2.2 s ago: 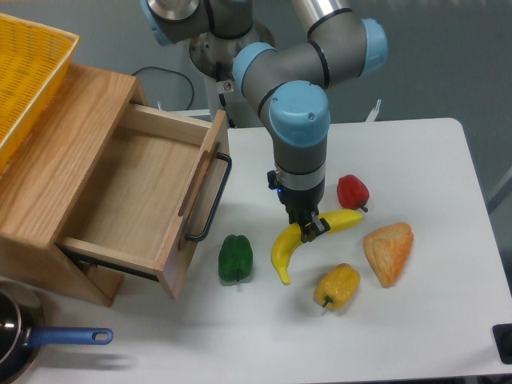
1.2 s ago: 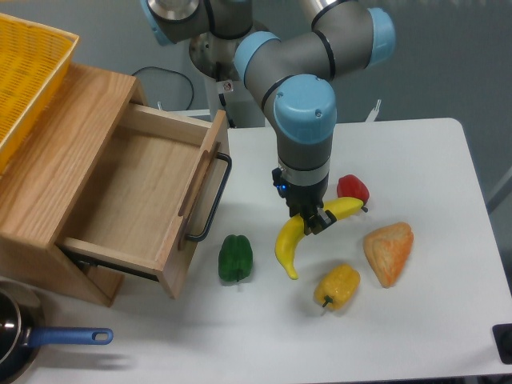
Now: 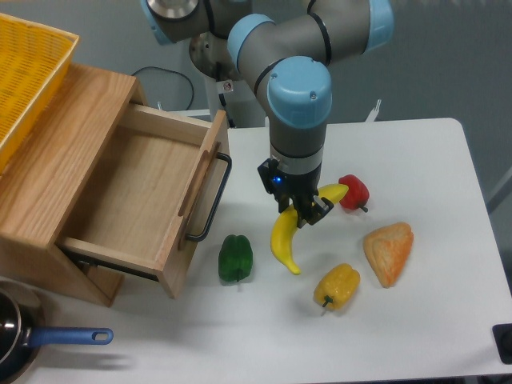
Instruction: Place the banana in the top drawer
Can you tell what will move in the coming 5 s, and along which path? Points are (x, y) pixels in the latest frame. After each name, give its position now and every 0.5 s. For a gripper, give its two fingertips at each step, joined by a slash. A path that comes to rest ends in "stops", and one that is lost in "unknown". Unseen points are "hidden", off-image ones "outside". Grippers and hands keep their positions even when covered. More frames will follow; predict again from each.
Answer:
yellow banana: (298, 219) (295, 212) (285, 195) (272, 175) (258, 147) (244, 123) (220, 113) (190, 121) (165, 138) (145, 155) (146, 161)
gripper: (303, 225)/(285, 211) (301, 217)/(283, 203) (291, 200)/(272, 186) (277, 184)/(258, 170) (264, 150)/(245, 135) (249, 128)/(229, 113) (224, 114)/(203, 99) (197, 119)/(176, 104) (163, 145)/(141, 130) (150, 158)/(128, 143) (150, 168)/(128, 153)

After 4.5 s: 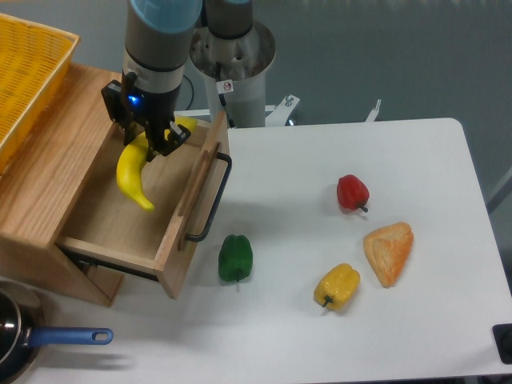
yellow banana: (145, 155) (146, 161) (147, 166) (149, 169) (151, 177) (142, 182) (135, 180) (139, 176) stops
gripper: (150, 158)/(128, 143) (150, 168)/(128, 153) (152, 173)/(130, 158) (156, 175)/(134, 160) (154, 176)/(132, 161) (153, 178)/(131, 163) (153, 176)/(129, 159) (169, 172)/(145, 156) (177, 149)/(153, 132) (226, 134)/(206, 115) (269, 138)/(251, 118)

